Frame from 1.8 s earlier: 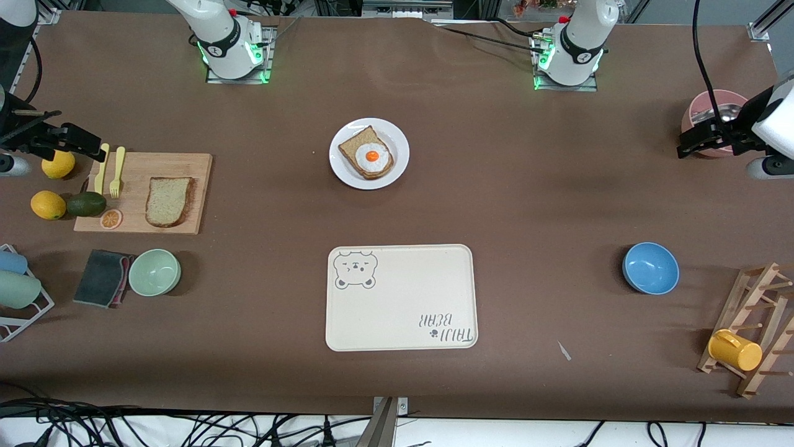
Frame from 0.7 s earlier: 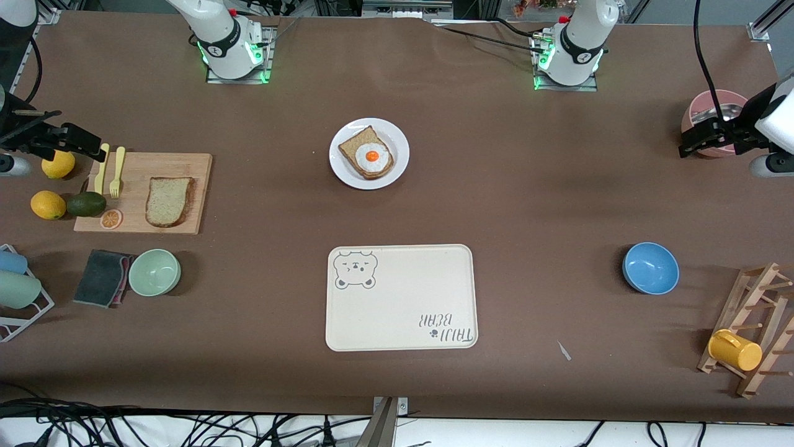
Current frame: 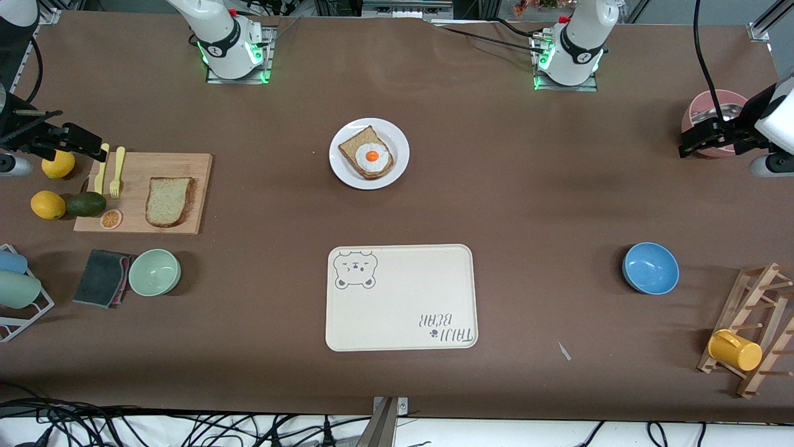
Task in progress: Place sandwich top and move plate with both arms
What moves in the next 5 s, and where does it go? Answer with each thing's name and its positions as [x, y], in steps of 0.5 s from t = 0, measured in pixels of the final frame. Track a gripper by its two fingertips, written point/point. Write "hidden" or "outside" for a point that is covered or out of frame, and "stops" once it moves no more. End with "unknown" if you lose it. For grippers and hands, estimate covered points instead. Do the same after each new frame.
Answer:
robot's right gripper: [56, 155]/[102, 157] [58, 154]/[104, 155] [70, 155]/[115, 156] [98, 175]/[140, 176] [133, 201]/[171, 202] [156, 209]/[183, 211] [171, 207]/[195, 209] [170, 207]/[189, 209] [174, 209]/[182, 209] [176, 209]/[180, 209] [169, 213]/[173, 214]

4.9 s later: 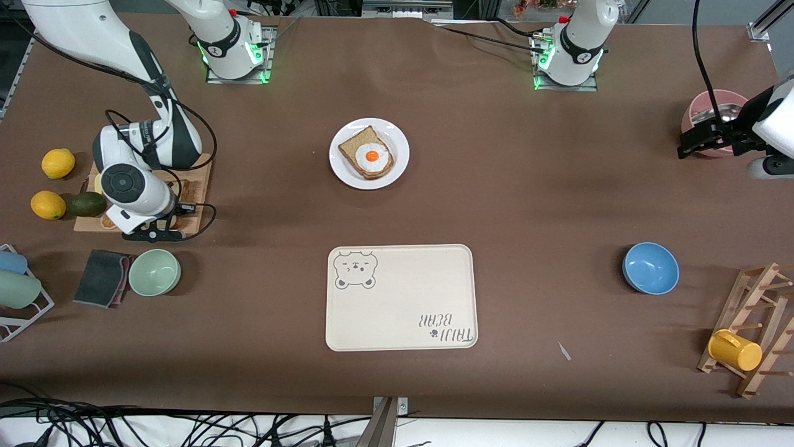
plain bread slice: [164, 199] hidden hidden hidden hidden [370, 148] stops
robot's left gripper: [681, 153]/[731, 151] [681, 153]/[731, 151] [681, 153]/[731, 151] [681, 153]/[731, 151] [681, 153]/[731, 151] [681, 153]/[731, 151] [680, 153]/[731, 151] [680, 154]/[730, 152] [680, 157]/[730, 155] [675, 168]/[725, 166] [662, 182]/[710, 180]
robot's right gripper: [171, 212]/[175, 212] [174, 214]/[178, 214] [242, 202]/[246, 203] [325, 174]/[329, 174] [375, 157]/[378, 157] [381, 154]/[385, 154] [372, 155]/[392, 156] [364, 161]/[398, 162] [286, 190]/[325, 189] [191, 200]/[232, 195] [118, 190]/[162, 186]

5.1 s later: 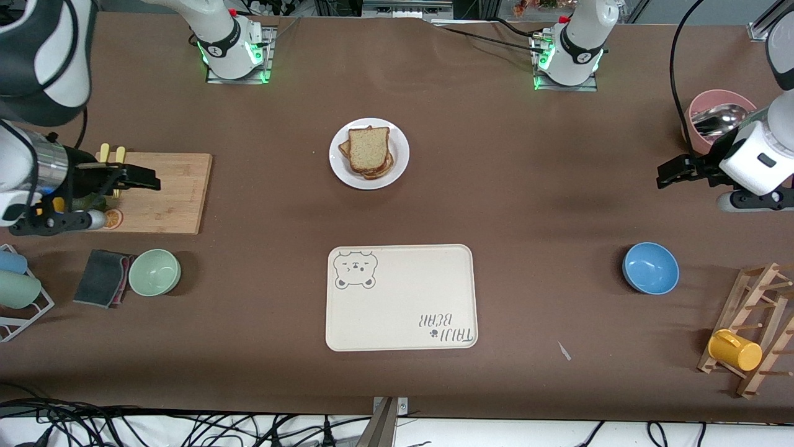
robot's left gripper: [659, 183]/[707, 182] [645, 186]/[689, 185] [629, 185]/[670, 184] [584, 181]/[619, 182] [530, 175]/[558, 177] [474, 177]/[498, 178] [458, 170]/[474, 176] [442, 160]/[455, 166] [425, 150]/[438, 156] [402, 138]/[415, 145] [396, 141]/[409, 149]
robot's right gripper: [112, 188]/[155, 183] [98, 183]/[144, 176] [102, 172]/[147, 169] [86, 150]/[133, 148] [75, 147]/[122, 146] [64, 155]/[110, 156] stops

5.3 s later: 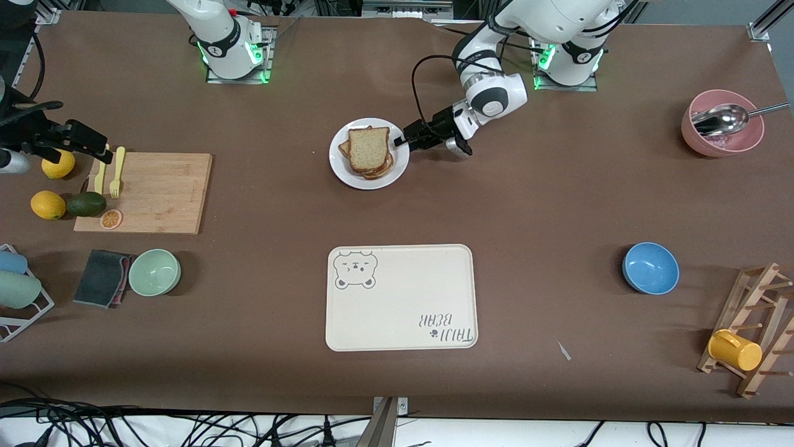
plain bread slice: [368, 149] [368, 149] [368, 149] [368, 150] [367, 152] [370, 167] [376, 192] [383, 223] [393, 264] [397, 287] [397, 297]
white round plate: [368, 153] [368, 153] [368, 153] [368, 155] [368, 157] [372, 172] [378, 197] [386, 227] [395, 268] [398, 290] [398, 300]
bread slice with fried egg: [367, 153] [367, 153] [367, 153] [367, 154] [367, 156] [370, 171] [376, 195] [383, 226] [392, 267] [396, 289] [396, 299]
robot's left gripper: [395, 144]/[406, 150] [392, 143]/[400, 147] [393, 145]/[398, 148] [395, 147]/[396, 147] [395, 148]/[396, 148] [398, 156]/[398, 156] [401, 178]/[402, 178] [416, 214]/[417, 215] [423, 252]/[424, 252] [420, 272]/[421, 272] [420, 277]/[421, 277]

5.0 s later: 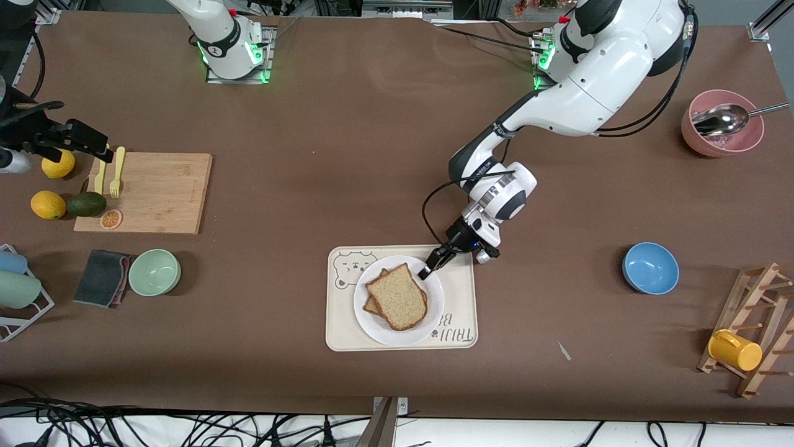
robot's left gripper: [420, 277]/[421, 277] [427, 281]/[433, 278] [441, 273]/[449, 268] [460, 275]/[471, 269] [487, 289]/[499, 282] [522, 311]/[533, 302] [559, 337]/[572, 325] [595, 364]/[609, 353] [601, 355]/[624, 351] [618, 314]/[652, 313] [650, 261]/[691, 261]

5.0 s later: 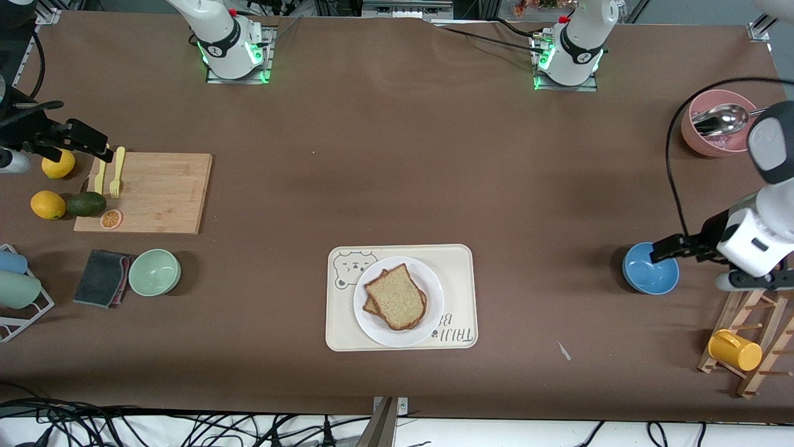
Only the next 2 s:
robot's left gripper: [651, 260]/[692, 260] [685, 191]/[733, 190] [689, 165]/[740, 163] [677, 163]/[727, 161] unknown

